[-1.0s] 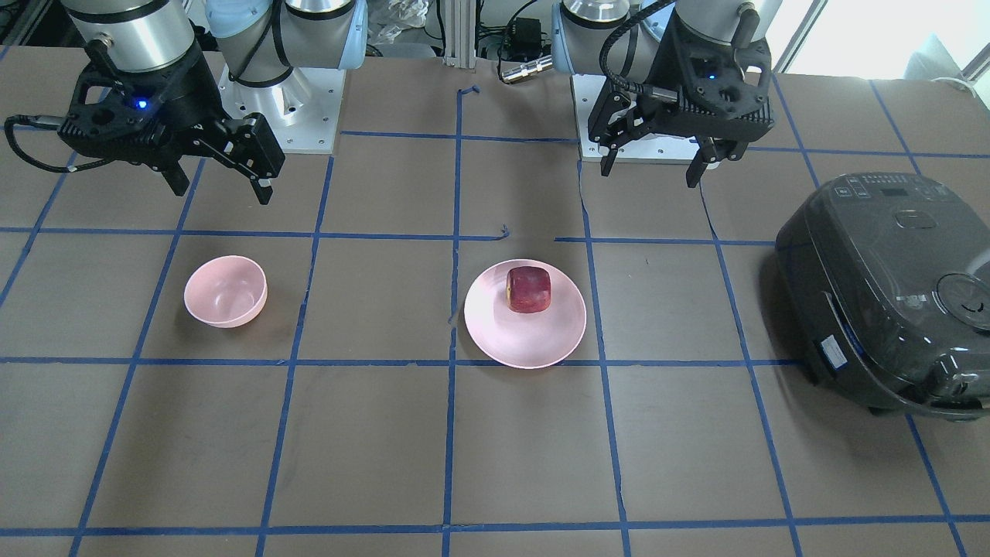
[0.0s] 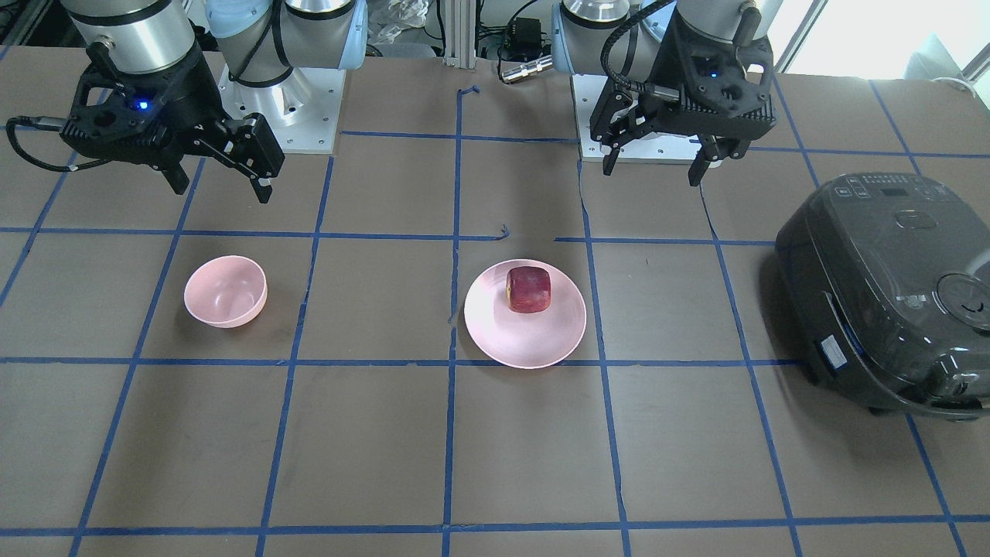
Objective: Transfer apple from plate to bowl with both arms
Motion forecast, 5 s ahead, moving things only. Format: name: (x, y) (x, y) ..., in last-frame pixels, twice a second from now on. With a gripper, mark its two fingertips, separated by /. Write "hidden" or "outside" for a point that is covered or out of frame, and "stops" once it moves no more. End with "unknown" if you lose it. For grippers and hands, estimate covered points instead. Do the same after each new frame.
small pink bowl: (226, 291) (226, 291) (226, 291) (226, 291) (226, 291) (226, 291) (226, 291) (226, 291) (226, 291) (228, 301) (263, 305)
robot's left gripper: (686, 181)/(608, 172) (686, 181)/(608, 172) (689, 179)/(610, 170) (690, 182)/(611, 174) (688, 189)/(610, 183) (655, 220)/(586, 222) (594, 266)/(535, 274) (557, 287)/(504, 295) (551, 294)/(500, 299) (546, 300)/(506, 303) (545, 309)/(502, 312)
robot's right gripper: (264, 198)/(189, 190) (263, 200)/(187, 191) (261, 202)/(185, 193) (260, 202)/(184, 193) (259, 201)/(183, 192) (219, 233)/(143, 225) (164, 282)/(94, 285) (212, 300)/(154, 305) (230, 299)/(178, 303) (213, 306)/(200, 307) (210, 320)/(206, 320)

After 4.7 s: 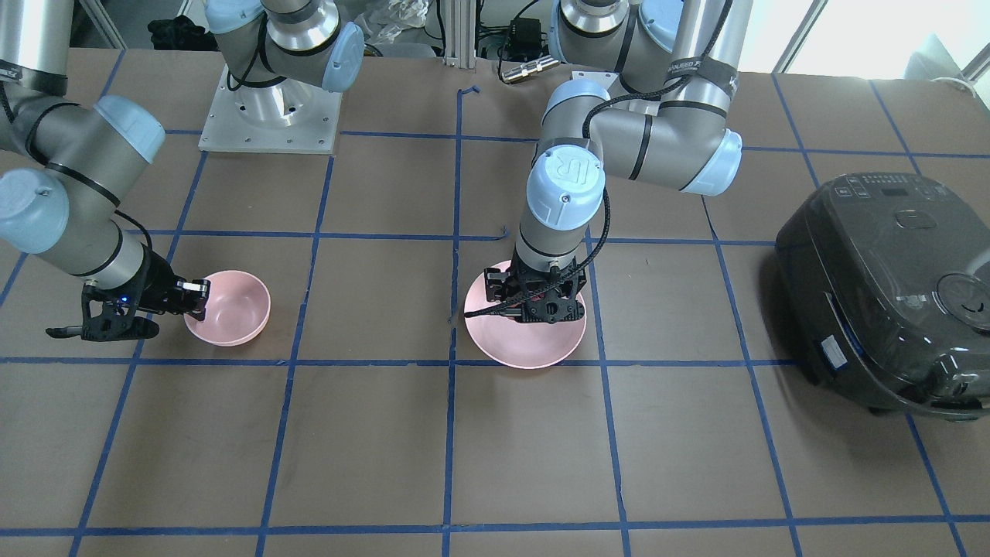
dark red apple: hidden hidden (497, 305) (473, 300) (446, 297) (421, 294) (396, 290) (388, 294) (390, 301) stops
small pink bowl: (229, 308) (291, 303) (353, 298) (377, 295) (382, 295) stops
robot's left gripper: (545, 305)/(505, 308) (542, 311)/(498, 315) (521, 306)/(478, 318) (485, 295)/(445, 313) (458, 286)/(420, 306) (437, 278)/(400, 298) (407, 280)/(370, 300) (407, 291)/(372, 312) (413, 292)/(366, 319) (448, 296)/(390, 317) (583, 236)/(510, 236)
robot's right gripper: (203, 314)/(199, 314) (239, 321)/(236, 321) (329, 306)/(326, 306) (356, 299)/(354, 300) (364, 302)/(351, 304) (350, 309)/(302, 314) (284, 316)/(228, 317) (225, 293)/(160, 291) (208, 275)/(137, 273) (197, 273)/(123, 271) (225, 247)/(149, 243)

